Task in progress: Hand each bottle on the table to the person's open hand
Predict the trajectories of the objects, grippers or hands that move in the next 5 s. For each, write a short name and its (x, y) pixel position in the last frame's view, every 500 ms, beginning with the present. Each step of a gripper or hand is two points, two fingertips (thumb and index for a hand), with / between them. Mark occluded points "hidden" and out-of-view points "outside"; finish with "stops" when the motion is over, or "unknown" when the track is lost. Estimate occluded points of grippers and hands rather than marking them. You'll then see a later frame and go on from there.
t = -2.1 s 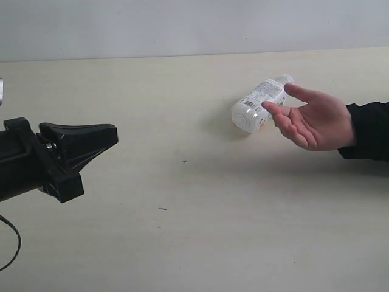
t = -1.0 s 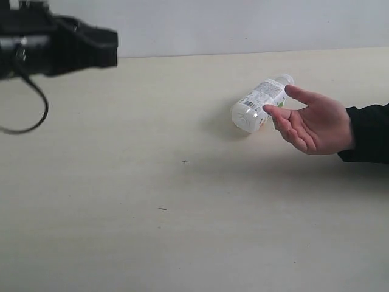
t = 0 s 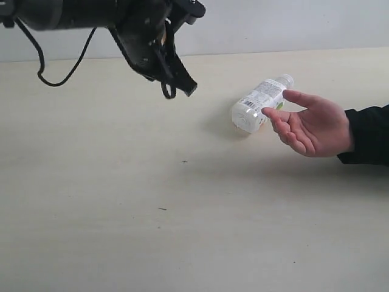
clear plastic bottle with white label: (261, 103) (261, 103) (261, 103) (261, 103) (261, 103) (257, 90) (254, 66) (259, 55) (265, 60) (275, 87) (282, 111)
person's hand: (284, 93)/(263, 110) (286, 91)/(263, 113) (286, 92)/(262, 114) (287, 94)/(263, 115) (285, 95)/(260, 118) (284, 95)/(258, 117) (284, 94)/(256, 118) (284, 94)/(255, 118) stops
robot's left gripper: (159, 70)/(160, 71) (237, 59)/(237, 59) (260, 66)/(276, 74) (247, 89)/(279, 106) (247, 102)/(272, 116) (247, 88)/(274, 101) (227, 62)/(257, 74) (232, 57)/(267, 70) (263, 49)/(305, 66) (269, 75)/(315, 84) (270, 117)/(312, 123)

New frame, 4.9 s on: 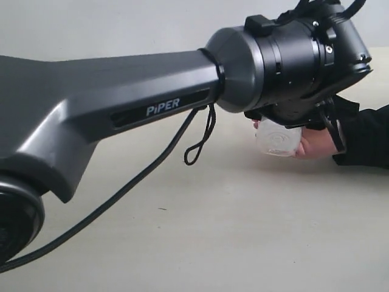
clear plastic bottle with white label: (282, 109) (284, 118) (284, 121) (285, 120) (286, 119) (332, 114) hidden hidden hidden hidden hidden
person's hand: (283, 95)/(253, 120) (283, 96)/(254, 122) (283, 97)/(255, 123) (286, 97)/(257, 120) (292, 97)/(260, 113) (334, 96)/(297, 112) outside outside outside outside outside
robot's left gripper: (263, 112)/(305, 119) (269, 124)/(310, 127) (263, 121)/(326, 129) (261, 113)/(327, 130) (237, 85)/(300, 115) (195, 78)/(261, 113) (97, 51)/(100, 53) (74, 43)/(77, 44) outside stops

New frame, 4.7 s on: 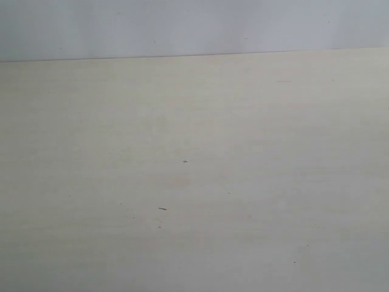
robot's right gripper: (381, 111)/(382, 111) (381, 111)/(382, 111) (381, 111)/(382, 111) (381, 111)/(382, 111) (381, 111)/(382, 111) (381, 111)/(382, 111) (381, 111)/(382, 111) (381, 111)/(382, 111) (382, 111)/(382, 111) outside outside

